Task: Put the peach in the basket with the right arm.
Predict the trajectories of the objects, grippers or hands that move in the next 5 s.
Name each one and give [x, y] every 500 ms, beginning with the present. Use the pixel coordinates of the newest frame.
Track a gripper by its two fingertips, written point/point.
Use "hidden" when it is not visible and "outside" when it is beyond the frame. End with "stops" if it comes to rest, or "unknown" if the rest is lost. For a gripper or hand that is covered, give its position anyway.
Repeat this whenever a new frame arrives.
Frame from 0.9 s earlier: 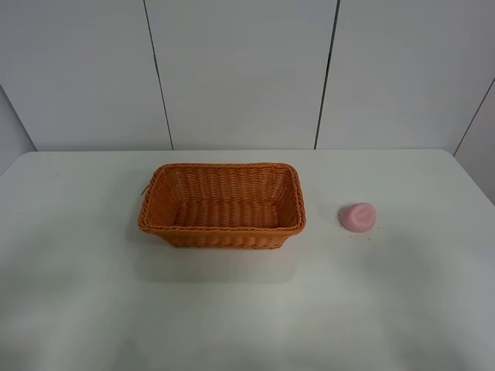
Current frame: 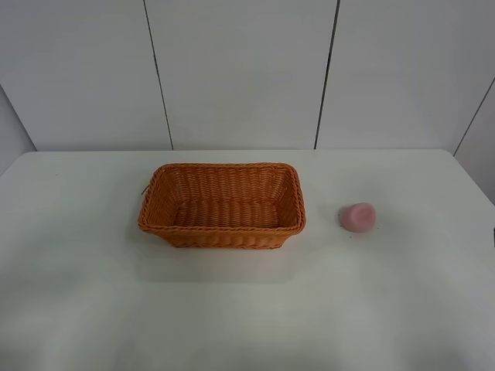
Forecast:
pink peach: [358, 217] [358, 217] [358, 217] [358, 217] [358, 217] [359, 209] [361, 196] [362, 143] [315, 118] [237, 144] [220, 189]
black gripper: outside [401, 190]/[465, 188] [362, 176]/[413, 173] [350, 195]/[397, 192] [337, 213]/[381, 212] [341, 209]/[373, 209] [351, 195]/[361, 197] [354, 144]/[356, 147] [307, 119]/[308, 123] [228, 142]/[231, 145] [211, 189]/[214, 193]

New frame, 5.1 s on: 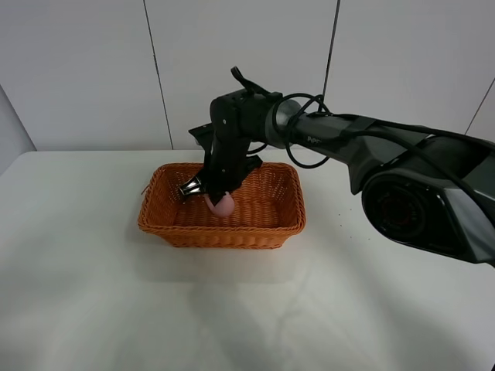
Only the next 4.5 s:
pink peach: [220, 201] [222, 214] stops
black gripper: [210, 202]/[214, 206] [205, 217]/[246, 196] [237, 168]/[280, 155] [268, 120]/[314, 113] [338, 102]/[386, 102] [364, 110]/[415, 111] [411, 181]/[476, 177] [479, 295]/[493, 293] outside outside

